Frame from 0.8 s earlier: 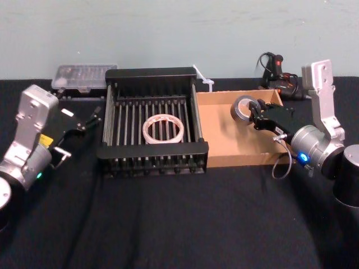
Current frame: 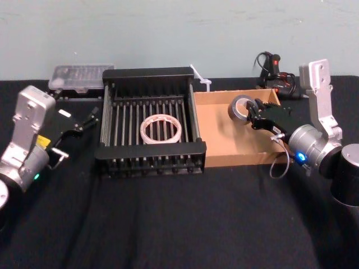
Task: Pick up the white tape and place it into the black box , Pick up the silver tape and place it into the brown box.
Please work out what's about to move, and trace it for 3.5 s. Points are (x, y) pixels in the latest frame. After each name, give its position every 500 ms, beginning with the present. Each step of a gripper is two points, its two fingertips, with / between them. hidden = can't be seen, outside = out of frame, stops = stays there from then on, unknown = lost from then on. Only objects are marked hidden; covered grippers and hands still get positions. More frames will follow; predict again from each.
silver tape roll: (243, 109) (243, 110) (241, 125) stops
robot's right gripper: (252, 104)/(257, 103) (252, 104)/(258, 102) (244, 105)/(263, 100) (240, 106)/(268, 99) (240, 106)/(269, 98) (240, 117)/(271, 108) (243, 127)/(276, 117) (248, 136)/(282, 126)

